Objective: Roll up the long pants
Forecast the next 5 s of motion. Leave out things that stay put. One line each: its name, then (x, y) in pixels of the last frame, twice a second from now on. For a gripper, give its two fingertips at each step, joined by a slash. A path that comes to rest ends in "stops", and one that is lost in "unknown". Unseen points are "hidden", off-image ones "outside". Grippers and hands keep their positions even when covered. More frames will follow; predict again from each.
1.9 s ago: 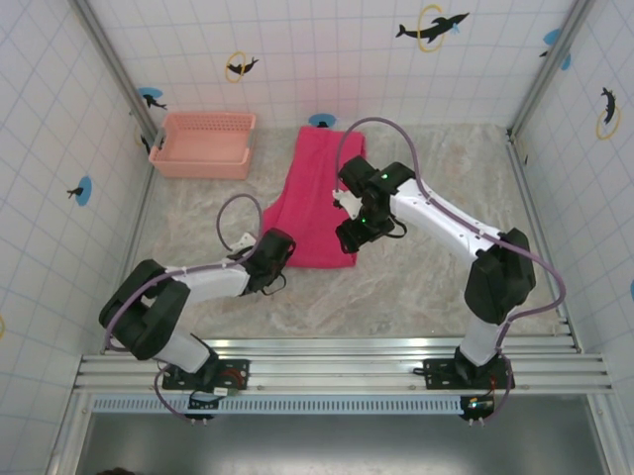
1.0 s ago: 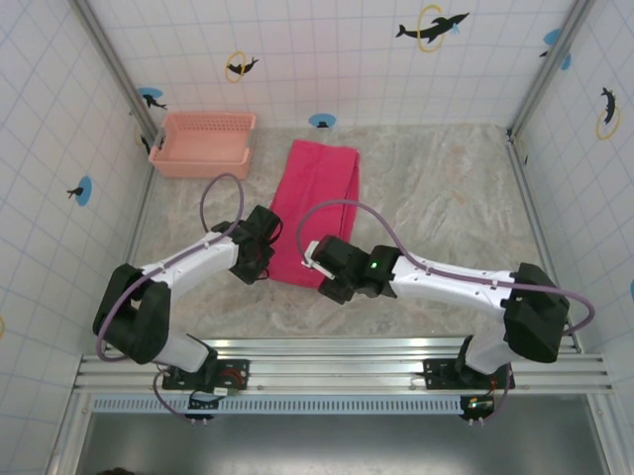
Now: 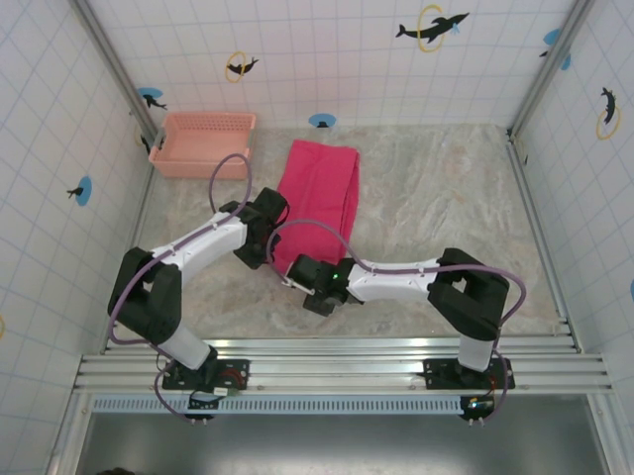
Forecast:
pink long pants: (314, 214) (314, 213) (311, 217) (308, 222) (307, 224) (307, 223) (309, 220) (317, 216) (318, 220) (314, 226) (310, 228)
robot's left gripper: (260, 255)/(261, 254) (258, 260)/(259, 259) (243, 274)/(259, 256) (226, 281)/(246, 252) (235, 282)/(249, 255) (239, 274)/(251, 248) (252, 258)/(252, 256) (260, 250)/(260, 248) (265, 265)/(266, 263) (264, 276)/(265, 275) (253, 285)/(255, 283)
robot's right gripper: (315, 301)/(326, 275) (320, 288)/(325, 276) (315, 289)/(315, 287) (313, 291)/(314, 290) (313, 290)/(314, 289) (312, 290)/(313, 289) (312, 288)/(312, 287) (316, 285)/(316, 284) (321, 271)/(330, 256) (330, 268)/(343, 233) (324, 286)/(330, 253)

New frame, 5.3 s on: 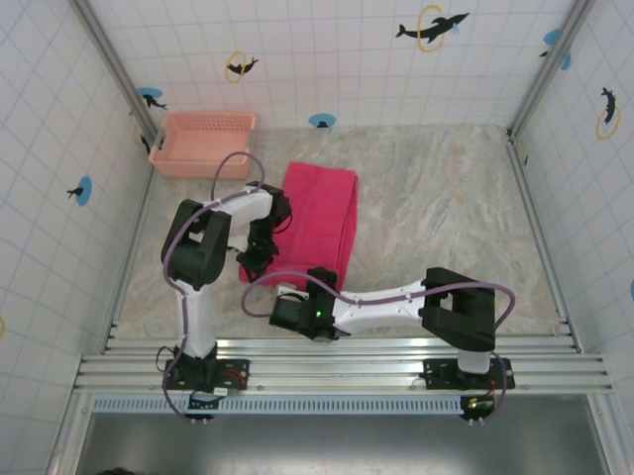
pink long pants: (309, 229) (309, 228) (309, 228) (307, 226) (306, 221) (304, 216) (309, 210) (308, 208) (308, 208) (306, 208) (293, 212)
robot's left gripper: (252, 282)/(254, 281) (251, 281)/(253, 279) (249, 279)/(250, 278) (249, 279)/(250, 278) (244, 276)/(250, 271) (219, 257)/(244, 232) (235, 276)/(252, 248) (246, 258)/(256, 232) (254, 247)/(260, 228) (260, 241)/(261, 238) (252, 257)/(254, 254)
robot's right gripper: (316, 300)/(322, 268) (316, 297)/(322, 266) (314, 289)/(319, 268) (313, 287)/(314, 284) (313, 283)/(314, 280) (312, 273)/(314, 269) (309, 267)/(311, 263) (309, 267)/(310, 264) (307, 268)/(309, 264) (306, 269)/(307, 266) (300, 273)/(301, 270)

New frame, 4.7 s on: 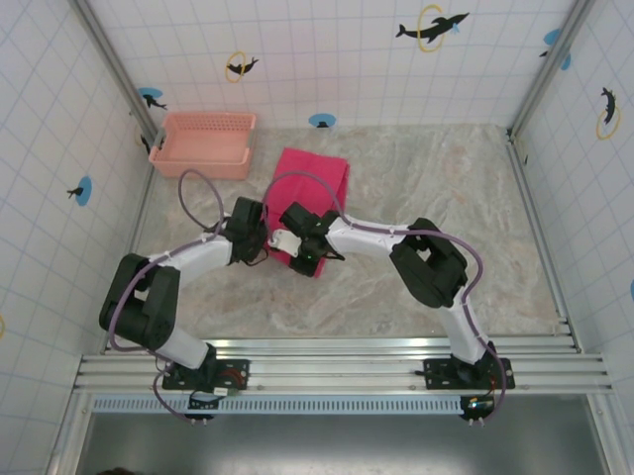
pink long pants: (304, 209) (286, 214) (282, 215) (282, 215) (280, 218) (277, 219) (279, 214) (291, 206) (298, 203) stops
robot's left gripper: (256, 238)/(258, 235) (252, 262)/(253, 259) (251, 263)/(253, 260) (250, 263)/(252, 260) (247, 265)/(249, 262) (244, 269)/(246, 266) (229, 275)/(251, 252) (216, 240)/(241, 216) (217, 245)/(242, 220) (242, 261)/(255, 235) (253, 236)/(262, 212)
robot's right gripper: (300, 270)/(301, 267) (302, 273)/(304, 268) (326, 265)/(340, 232) (306, 280)/(310, 247) (304, 271)/(308, 243) (307, 265)/(308, 262) (312, 255)/(313, 251) (326, 249)/(328, 245) (328, 251)/(330, 247) (327, 252)/(329, 248) (323, 254)/(325, 251)

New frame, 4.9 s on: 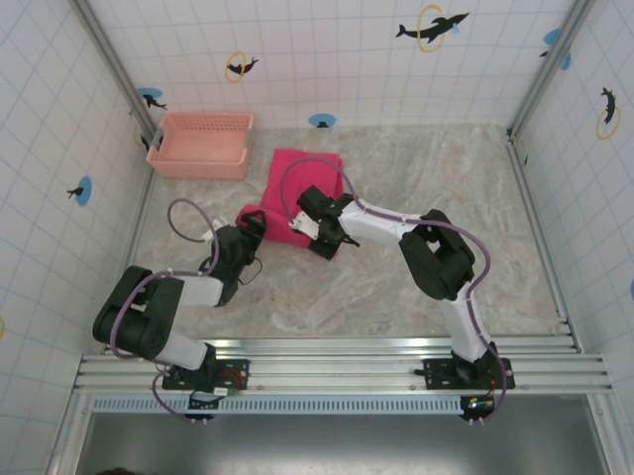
pink long pants: (299, 203) (299, 203) (300, 203) (299, 203) (304, 199) (309, 195) (311, 197) (311, 203) (312, 208) (306, 214) (305, 217)
robot's left gripper: (252, 237)/(261, 213) (259, 232)/(263, 216) (262, 230)/(263, 227) (263, 231)/(265, 227) (270, 231)/(272, 226) (275, 227)/(278, 223) (274, 232)/(278, 228) (271, 238)/(275, 234) (271, 241)/(275, 238) (243, 259)/(266, 242) (220, 241)/(249, 221)
robot's right gripper: (323, 254)/(326, 251) (322, 255)/(324, 251) (322, 255)/(324, 251) (318, 271)/(333, 244) (335, 241)/(354, 210) (318, 258)/(327, 225) (322, 246)/(329, 217) (329, 242)/(336, 219) (330, 248)/(334, 235) (325, 260)/(329, 243) (324, 263)/(330, 248)

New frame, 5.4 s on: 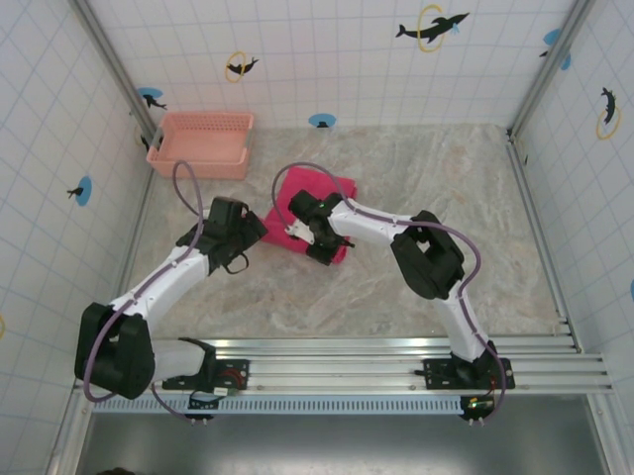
pink long pants: (309, 216) (309, 215) (309, 215) (309, 216) (309, 217) (316, 216) (325, 213) (329, 213) (328, 216) (328, 219) (326, 221)
robot's left gripper: (233, 246)/(259, 224) (252, 241)/(265, 217) (260, 236)/(270, 213) (271, 237)/(281, 214) (271, 238)/(278, 220) (284, 234)/(285, 230) (287, 228)/(290, 224) (293, 225)/(297, 222) (290, 230)/(294, 227) (287, 237)/(291, 234) (285, 240)/(290, 237)
robot's right gripper: (322, 263)/(330, 249) (319, 264)/(328, 252) (317, 266)/(326, 254) (317, 266)/(325, 254) (316, 267)/(324, 255) (318, 265)/(327, 254) (339, 235)/(362, 208) (315, 255)/(332, 223) (323, 252)/(333, 221) (329, 264)/(332, 238) (329, 259)/(330, 254)

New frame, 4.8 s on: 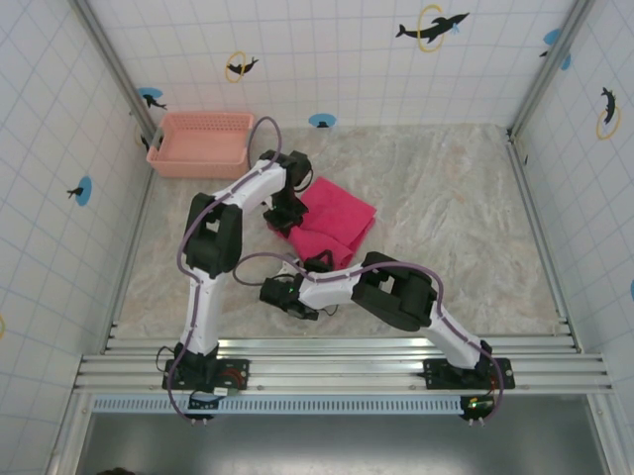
pink long pants: (326, 222) (326, 220) (311, 218) (315, 213) (319, 211) (321, 210) (322, 210) (322, 211) (321, 213) stops
robot's left gripper: (286, 240)/(290, 237) (267, 251)/(293, 233) (233, 228)/(257, 204) (243, 222)/(263, 198) (276, 215)/(287, 194) (289, 212)/(298, 191) (293, 219)/(308, 200) (294, 219)/(305, 205) (290, 221)/(294, 217) (287, 224)/(292, 220) (287, 226)/(293, 222)
robot's right gripper: (329, 257)/(329, 253) (331, 261)/(333, 255) (324, 256)/(328, 250) (325, 250)/(329, 245) (325, 250)/(330, 245) (325, 249)/(329, 244) (325, 249)/(330, 244) (325, 250)/(329, 244) (323, 266)/(342, 240) (324, 255)/(343, 224) (307, 260)/(320, 228)

